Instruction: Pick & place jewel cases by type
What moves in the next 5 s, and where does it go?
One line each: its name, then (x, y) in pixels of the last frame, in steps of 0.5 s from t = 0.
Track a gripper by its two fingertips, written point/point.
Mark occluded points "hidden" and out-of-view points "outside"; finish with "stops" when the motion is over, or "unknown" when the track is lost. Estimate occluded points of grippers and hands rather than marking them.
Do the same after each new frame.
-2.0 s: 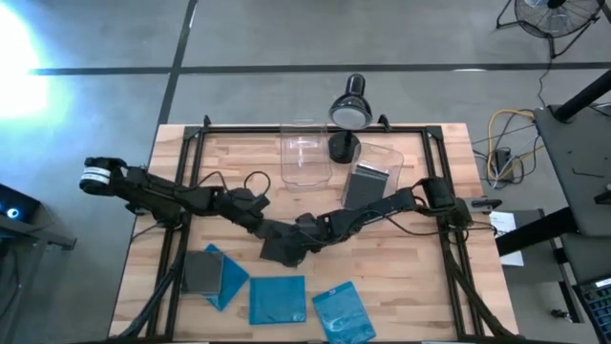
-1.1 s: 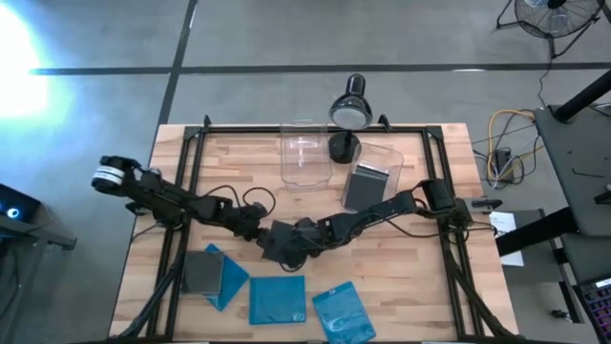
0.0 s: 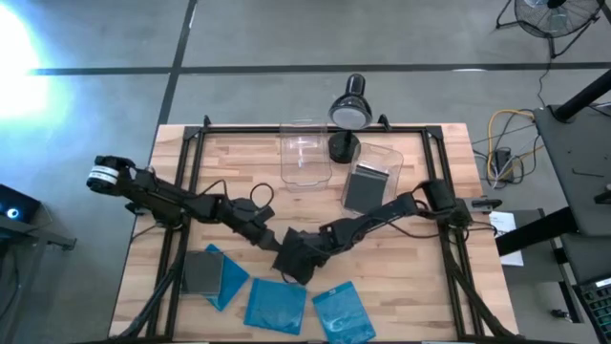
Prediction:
black jewel case: (295, 252) (279, 239) (286, 236) (294, 234) (335, 188) (363, 184) (366, 189) stops
blue disc case: (344, 314) (344, 314) (344, 314) (344, 314) (344, 314) (344, 314) (344, 314) (344, 314) (344, 315) (333, 304) (320, 271)
robot's left gripper: (281, 248)/(285, 250) (274, 250)/(278, 253) (273, 242)/(275, 243) (277, 238)/(277, 238) (321, 189)/(321, 189) (357, 181)/(357, 181) (342, 183)/(348, 187) (291, 212)/(294, 222) (253, 243)/(254, 253) (247, 246)/(248, 256) (257, 231)/(260, 240)
robot's right gripper: (298, 265)/(306, 256) (290, 252)/(298, 244) (289, 257)/(297, 248) (299, 235)/(307, 225) (340, 191)/(351, 184) (350, 195)/(359, 187) (354, 197)/(364, 188) (365, 260)/(373, 250) (360, 317)/(363, 306) (332, 308)/(334, 296) (306, 254)/(313, 246)

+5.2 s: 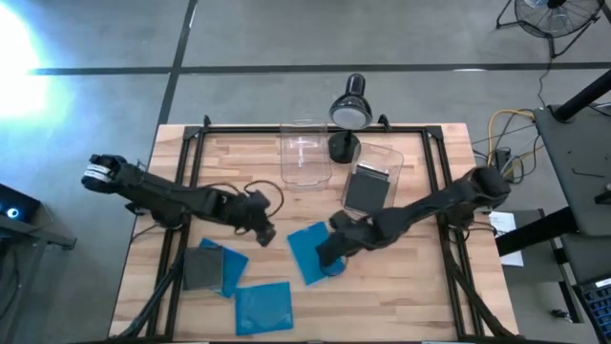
blue disc case: (316, 253) (314, 253) (309, 243) (305, 230) (300, 215) (298, 194) (297, 177) stops
blue disc case: (264, 309) (264, 309) (263, 309) (263, 310) (263, 311) (263, 311) (263, 311) (263, 311) (263, 311) (284, 261) (284, 258)
clear plastic bin: (305, 156) (305, 156) (305, 156) (305, 156) (305, 157) (302, 164) (299, 170) stops
robot's left gripper: (268, 219)/(274, 226) (279, 256)/(282, 262) (290, 259)/(293, 266) (285, 235)/(289, 242) (252, 205)/(258, 212) (247, 199)/(254, 205) (245, 206)/(252, 212) (253, 253)/(253, 262) (259, 303)/(254, 314) (283, 254)/(284, 264) (252, 247)/(256, 255)
robot's right gripper: (322, 250)/(332, 244) (331, 259)/(341, 256) (302, 260)/(309, 257) (310, 259)/(316, 257) (312, 192)/(313, 191) (306, 152)/(307, 151) (304, 173)/(311, 171) (316, 237)/(320, 225) (320, 273)/(323, 260) (320, 264)/(328, 255) (310, 247)/(319, 243)

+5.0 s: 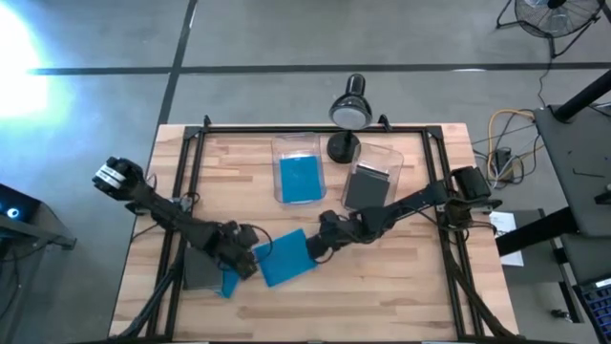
blue disc case: (284, 258) (300, 260) (312, 263) (309, 258) (303, 272) (307, 286) (307, 286) (307, 286) (311, 271) (305, 257) (298, 161)
robot's left gripper: (252, 247)/(256, 255) (269, 257)/(272, 265) (276, 261)/(278, 269) (277, 257)/(279, 265) (273, 261)/(275, 270) (272, 263)/(274, 271) (263, 314)/(260, 323) (293, 311)/(291, 321) (296, 288)/(296, 297) (281, 256)/(282, 266) (238, 234)/(243, 243)
robot's right gripper: (310, 247)/(319, 243) (314, 254)/(323, 250) (322, 256)/(331, 252) (324, 253)/(333, 248) (308, 255)/(316, 249) (312, 256)/(320, 250) (328, 266)/(332, 255) (335, 271)/(339, 261) (321, 285)/(324, 276) (311, 269)/(312, 267) (296, 174)/(297, 174)

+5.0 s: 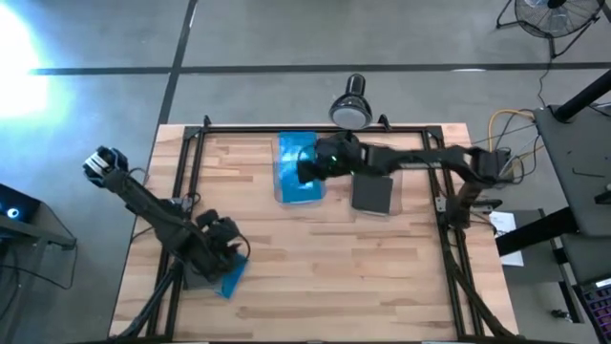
black jewel case: (203, 269) (203, 269) (207, 266) (213, 263) (217, 261) (226, 264) (241, 269) (248, 271) (252, 270) (257, 260) (262, 247)
blue disc case: (298, 161) (298, 175) stops
blue disc case: (217, 268) (217, 268) (219, 266) (221, 264) (222, 263) (231, 267) (245, 273) (252, 275) (257, 273) (263, 264) (268, 251)
robot's left gripper: (238, 234)/(243, 243) (218, 241)/(220, 250) (207, 250)/(205, 259) (239, 246)/(239, 255) (201, 241)/(204, 250) (204, 255)/(208, 263) (233, 254)/(238, 259) (221, 281)/(224, 287) (227, 293)/(230, 299) (241, 277)/(245, 283) (238, 273)/(241, 279)
robot's right gripper: (296, 174)/(297, 174) (296, 183)/(306, 180) (297, 209)/(307, 197) (289, 234)/(298, 223) (254, 260)/(263, 254) (256, 263)/(264, 256) (273, 273)/(281, 267) (265, 254)/(273, 249) (268, 265)/(276, 261) (264, 264)/(270, 261) (280, 257)/(280, 257)

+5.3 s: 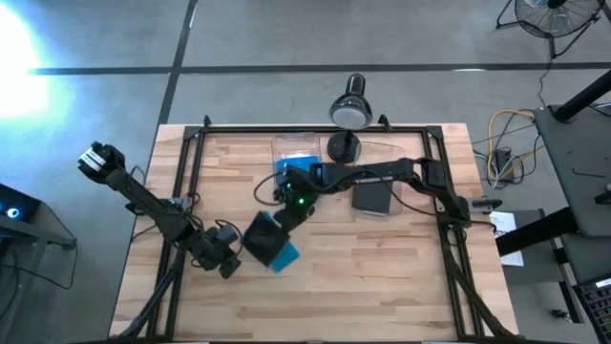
black jewel case: (265, 239) (271, 234) (276, 229) (311, 214) (364, 194) (377, 195) (381, 193) (379, 188) (378, 183) stops
blue disc case: (271, 243) (281, 237) (291, 225) (303, 226) (309, 247) (311, 252) (311, 253) (311, 253) (311, 253) (309, 250) (305, 245)
robot's left gripper: (238, 258)/(241, 264) (239, 254)/(243, 260) (239, 254)/(243, 260) (239, 255)/(243, 260) (240, 254)/(244, 259) (240, 254)/(244, 259) (241, 252)/(246, 256) (246, 253)/(250, 258) (271, 232)/(275, 237) (289, 240)/(293, 246) (290, 251)/(293, 258)
robot's right gripper: (281, 237)/(281, 237) (287, 230)/(287, 230) (294, 230)/(294, 230) (322, 213)/(322, 213) (391, 176)/(391, 176) (394, 189)/(394, 189) (398, 176)/(399, 171) (375, 185)/(380, 176) (345, 251)/(354, 246) (329, 271)/(339, 271) (320, 259)/(330, 259)

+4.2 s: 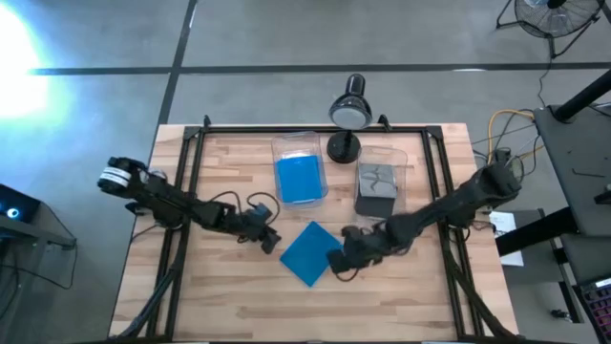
blue disc case: (311, 253) (307, 248) (303, 242) (299, 237) (300, 243) (305, 183) (297, 170) (298, 177) stops
robot's left gripper: (277, 232)/(281, 237) (291, 245)/(294, 252) (287, 253)/(290, 260) (284, 257)/(287, 264) (283, 255)/(285, 262) (259, 253)/(263, 260) (261, 243)/(266, 248) (261, 242)/(265, 248) (261, 241)/(265, 247) (281, 228)/(283, 234) (271, 213)/(268, 218)
robot's right gripper: (334, 268)/(343, 266) (326, 266)/(336, 266) (316, 255)/(325, 254) (299, 249)/(308, 247) (308, 259)/(309, 259) (312, 205)/(312, 205) (303, 188)/(303, 188) (300, 186)/(308, 183) (337, 196)/(347, 187) (363, 194)/(368, 184) (397, 193)/(394, 183)

